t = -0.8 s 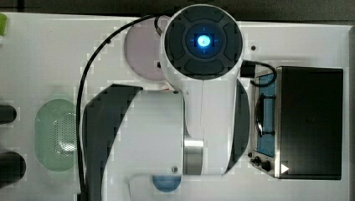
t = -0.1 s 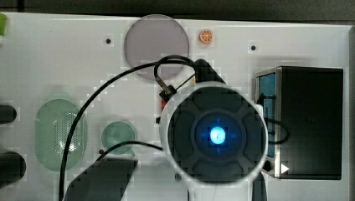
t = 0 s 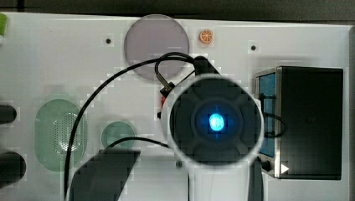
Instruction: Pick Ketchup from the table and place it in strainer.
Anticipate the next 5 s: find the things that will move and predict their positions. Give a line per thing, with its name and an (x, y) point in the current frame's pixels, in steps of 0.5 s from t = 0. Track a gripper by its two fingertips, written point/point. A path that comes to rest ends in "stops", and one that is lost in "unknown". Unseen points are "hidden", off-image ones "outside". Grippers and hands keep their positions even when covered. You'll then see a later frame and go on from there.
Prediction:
red ketchup bottle: (166, 110) hidden hidden hidden (166, 110) (168, 110) (171, 110) (173, 106) (156, 106) (122, 113) (91, 121)
gripper: (202, 129)/(176, 99) (190, 114)/(161, 103) (189, 113)/(161, 115) (188, 120)/(163, 123) (185, 121)/(162, 125) (180, 123)/(161, 126) (179, 122)/(164, 124) (185, 127)/(167, 130) (174, 117)/(152, 120) (119, 134)/(99, 136) (72, 140)/(52, 142)

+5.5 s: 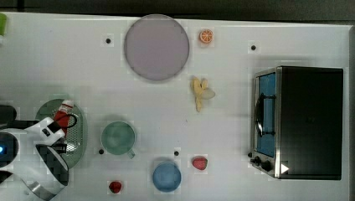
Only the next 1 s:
red ketchup bottle: (59, 129) (68, 134) (68, 135)
gripper: (60, 148)/(39, 147) (69, 148)/(43, 146) (70, 135)/(42, 132)

